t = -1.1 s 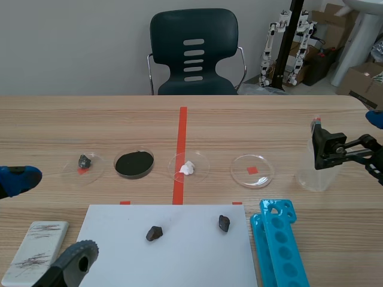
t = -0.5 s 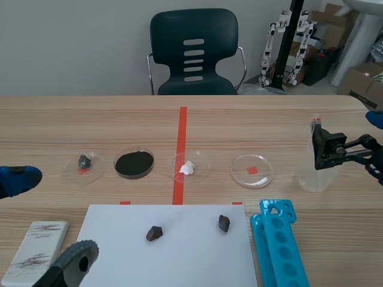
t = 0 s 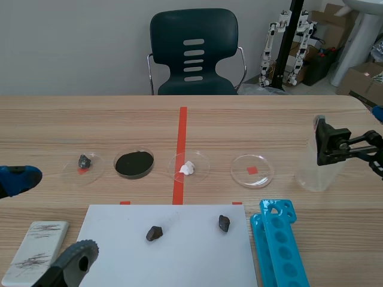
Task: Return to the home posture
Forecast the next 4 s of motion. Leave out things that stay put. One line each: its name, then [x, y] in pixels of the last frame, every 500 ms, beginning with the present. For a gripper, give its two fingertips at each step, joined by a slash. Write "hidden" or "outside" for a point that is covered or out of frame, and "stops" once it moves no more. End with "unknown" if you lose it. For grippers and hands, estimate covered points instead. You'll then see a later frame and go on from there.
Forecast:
robot's right gripper: [321, 120]/[376, 112] [322, 132]/outside [333, 193]/outside [313, 229]/outside [311, 218]/outside stops

